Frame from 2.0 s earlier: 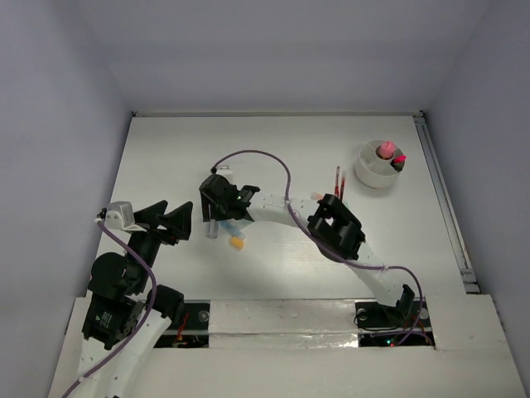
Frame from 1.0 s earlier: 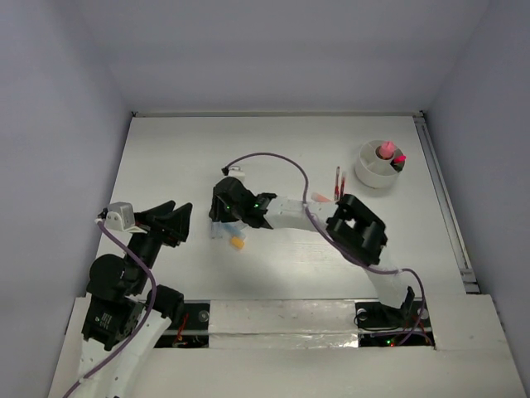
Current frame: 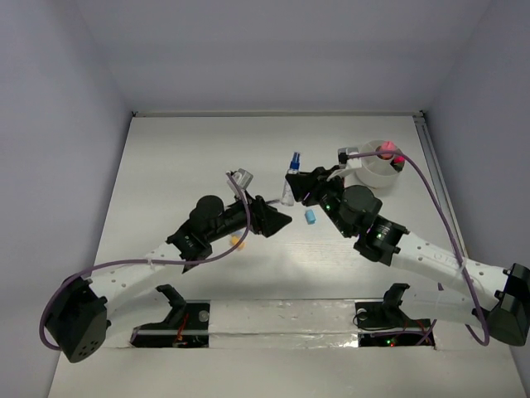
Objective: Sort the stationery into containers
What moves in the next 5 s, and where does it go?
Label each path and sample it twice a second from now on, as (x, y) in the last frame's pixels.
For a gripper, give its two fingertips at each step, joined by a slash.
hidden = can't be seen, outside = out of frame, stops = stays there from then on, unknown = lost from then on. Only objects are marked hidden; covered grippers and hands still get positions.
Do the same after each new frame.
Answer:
clear spray bottle with blue top: (291, 179) (288, 184) (289, 186) (298, 201) (299, 202) (301, 201) hidden hidden hidden hidden hidden
robot's left gripper: (277, 210)/(291, 218) (290, 198)/(298, 205) (290, 200)/(295, 206) (295, 214)/(298, 222) (294, 215)/(297, 224) (276, 195)/(292, 222) (259, 186)/(281, 207) (260, 187)/(282, 208) stops
robot's right gripper: (288, 172)/(297, 171) (284, 179)/(293, 177) (287, 187)/(306, 184) (283, 201)/(302, 190) (285, 202)/(292, 198) (314, 173)/(322, 172) (385, 153)/(394, 158) (397, 150)/(406, 156) (392, 151)/(401, 156) (388, 152)/(403, 162) (378, 141)/(398, 151)

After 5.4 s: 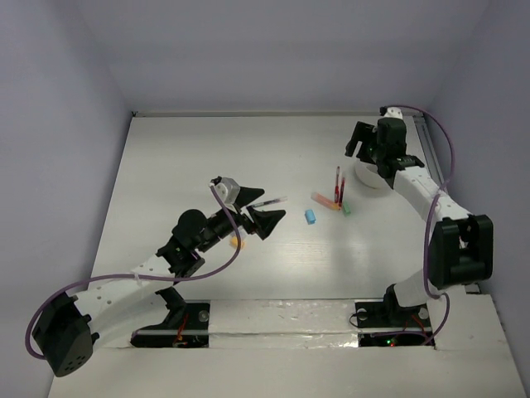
robot's left gripper: (264, 190)/(285, 210) (264, 191)/(285, 210) (264, 191)/(285, 210) (265, 191)/(285, 211) (265, 191)/(286, 211) (265, 191)/(286, 211) (264, 191)/(285, 210) (257, 188)/(278, 202) (190, 185)/(208, 189) (172, 192)/(190, 194) (171, 194)/(188, 193)
robot's right gripper: (349, 146)/(371, 151) (340, 149)/(361, 153) (343, 156)/(365, 161) (352, 162)/(376, 167) (351, 160)/(374, 165) (362, 168)/(387, 175) (332, 170)/(347, 171) (296, 206)/(314, 202) (251, 216)/(260, 210) (213, 219)/(225, 207) (221, 229)/(230, 218)

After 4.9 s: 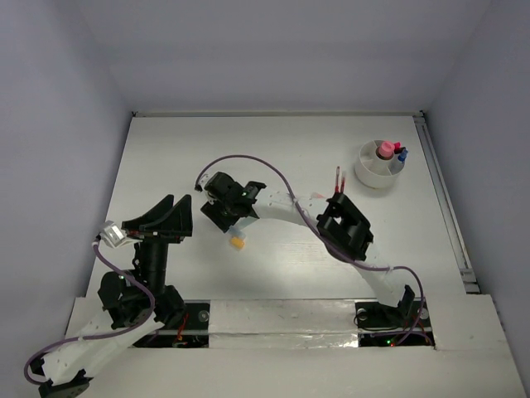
light blue highlighter: (232, 230) (232, 230) (228, 223) (236, 209) (253, 193) (270, 177) (266, 179) (260, 183) (253, 188) stops
robot's left gripper: (171, 194)/(189, 194) (171, 194)/(188, 193) (171, 194)/(188, 193) (180, 193)/(200, 191) (244, 193)/(263, 198) (252, 185)/(268, 190) (262, 193)/(275, 198) (262, 195)/(272, 198) (261, 194)/(265, 194) stops
robot's right gripper: (220, 227)/(229, 216) (223, 231)/(229, 223) (222, 225)/(226, 220) (225, 184)/(231, 180) (272, 168)/(278, 167) (267, 168)/(272, 166) (258, 174)/(263, 172) (253, 177)/(258, 175) (247, 184)/(252, 182) (250, 183)/(256, 181) (286, 189)/(289, 188)

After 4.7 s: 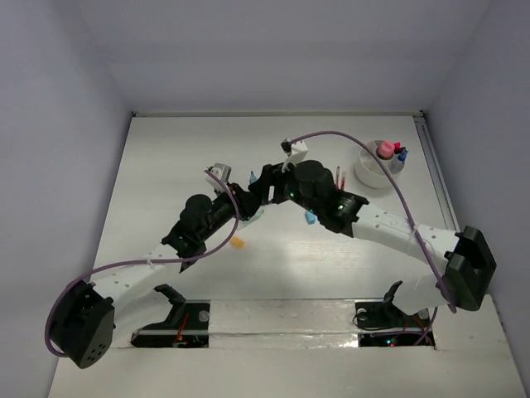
light blue highlighter: (254, 189) (256, 189) (258, 188) (260, 188) (263, 190) (268, 194) (270, 196) (268, 195) (266, 194) stops
light blue highlighter cap: (310, 216) (310, 216) (310, 216) (310, 216) (310, 216) hidden (271, 161) (267, 164) (263, 168) (261, 172) (260, 176)
robot's left gripper: (261, 195)/(264, 195) (265, 194)/(268, 195) (267, 194)/(270, 196) (268, 194)/(270, 196) (270, 196)/(273, 198) (276, 199)/(279, 201) (278, 205)/(280, 206) (276, 204)/(278, 205) (272, 201)/(275, 203) stops
robot's right gripper: (250, 184)/(267, 178) (302, 207)/(303, 207) (302, 216)/(316, 213) (303, 215)/(315, 213) (308, 212)/(314, 211) (297, 151)/(303, 151) (263, 160)/(269, 159) (262, 159)/(269, 158) (258, 165)/(264, 164) (256, 169)/(262, 168) (254, 176)/(261, 175)

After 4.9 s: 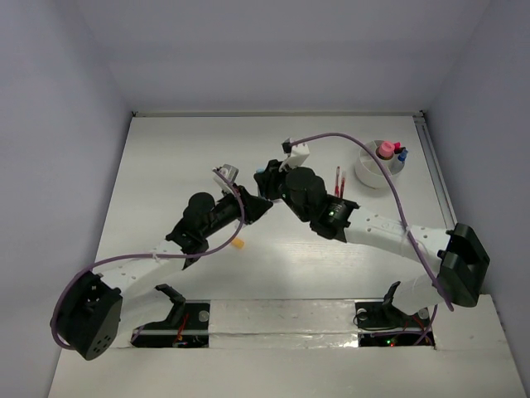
light blue highlighter: (262, 194) hidden hidden (262, 215) (258, 224) (262, 213) (313, 168) hidden hidden hidden hidden
light blue highlighter cap: (260, 175) (258, 181) (260, 185) (263, 196) (264, 205) (266, 194) hidden hidden hidden hidden hidden
robot's left gripper: (268, 200)/(271, 201) (268, 204)/(271, 205) (266, 208)/(269, 210) (267, 220)/(270, 221) (266, 229)/(268, 230) (266, 221)/(269, 222) (254, 194)/(270, 204) (254, 199)/(270, 209) stops
robot's right gripper: (255, 175)/(261, 173) (253, 181)/(260, 179) (254, 187)/(260, 186) (257, 199)/(263, 199) (258, 209)/(264, 209) (260, 197)/(266, 197) (317, 141)/(324, 143) (367, 116)/(373, 118) (370, 117)/(377, 117) (370, 123)/(376, 124) (367, 129)/(376, 130)

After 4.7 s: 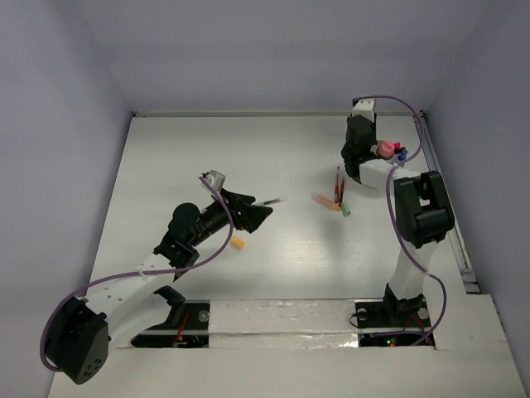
orange highlighter: (325, 201) (325, 201) (325, 201) hidden hidden hidden (325, 201) (320, 203) (309, 208) (298, 212) (287, 216)
robot's left gripper: (255, 198)/(272, 208) (254, 197)/(271, 207) (254, 197)/(269, 205) (238, 192)/(244, 194) (225, 192)/(232, 192) (228, 193)/(235, 194) (231, 194)/(239, 196) (233, 195)/(240, 196) (236, 196)/(245, 198) (257, 201)/(268, 202) (269, 205)/(275, 203)
robot's right gripper: (370, 124)/(376, 125) (365, 121)/(384, 124) (348, 129)/(348, 129) (274, 216)/(279, 213) (273, 209)/(288, 203) (283, 205)/(299, 199) (314, 201)/(331, 195) (316, 204)/(329, 198) (313, 204)/(318, 202) (282, 208)/(286, 204) (273, 218)/(276, 213)

